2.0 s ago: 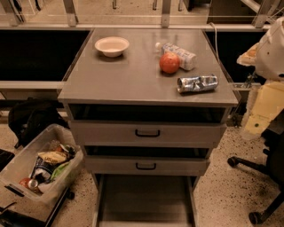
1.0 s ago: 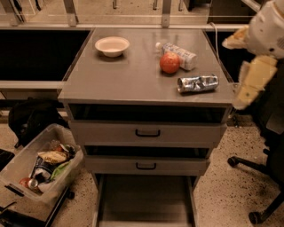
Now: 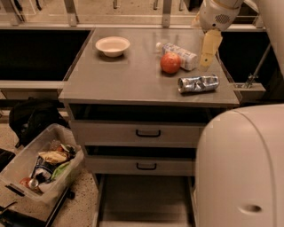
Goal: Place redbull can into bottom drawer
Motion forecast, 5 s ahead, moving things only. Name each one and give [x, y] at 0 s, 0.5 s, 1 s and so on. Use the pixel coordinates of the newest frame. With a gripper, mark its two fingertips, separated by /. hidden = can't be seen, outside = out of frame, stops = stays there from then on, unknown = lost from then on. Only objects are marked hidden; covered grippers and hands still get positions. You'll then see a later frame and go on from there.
robot gripper with yellow fingers: [202, 70]/[192, 25] [200, 64]/[192, 17] [205, 65]/[198, 19] [212, 73]/[207, 26] [217, 80]/[212, 35] [217, 82]/[211, 37] [213, 87]/[206, 45] [204, 98]/[196, 59] [196, 109]/[186, 73] [194, 107]/[186, 75] [192, 105]/[185, 76]

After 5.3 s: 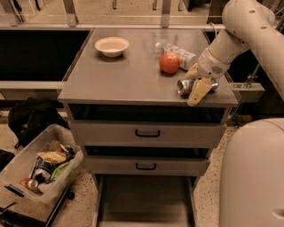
silver and blue Red Bull can: [198, 86] [198, 87] [199, 90] [212, 90] [240, 91] [240, 94] [235, 110] [228, 127] [234, 156] [245, 190] [246, 196]
robot gripper with yellow fingers: [191, 104]/[185, 77] [191, 104]/[185, 78] [191, 101]/[187, 82] [201, 101]/[200, 81] [223, 99]/[227, 80] [216, 103]/[226, 76] [207, 119]/[220, 89] [199, 138]/[213, 104] [207, 162]/[222, 133] [219, 189]/[234, 165] [220, 194]/[236, 172]

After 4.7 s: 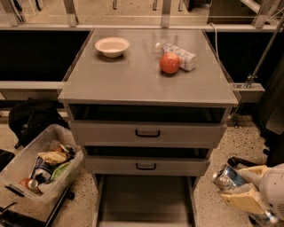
silver and blue Red Bull can: [246, 196] [242, 199] [230, 207] [214, 203] [188, 194] [179, 191] [180, 190] [178, 179] [176, 169] [177, 174] [178, 191]
robot gripper with yellow fingers: [220, 194]/[236, 172] [217, 197]/[233, 175] [208, 205]/[222, 184] [196, 202]/[208, 184] [173, 194]/[184, 180] [165, 191]/[176, 178] [166, 190]/[177, 176] [166, 180]/[175, 166] [166, 171]/[175, 157] [166, 177]/[175, 163] [168, 194]/[174, 179]

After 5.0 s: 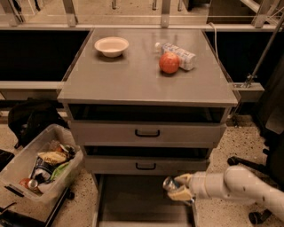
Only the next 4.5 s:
silver and blue Red Bull can: [178, 191] [176, 203] [174, 214] [171, 220] [163, 214] [161, 210] stops
robot gripper with yellow fingers: [168, 194]/[174, 179] [167, 206]/[173, 191] [166, 217]/[172, 203] [162, 223]/[168, 209] [154, 216]/[161, 204] [151, 212]/[158, 200] stops

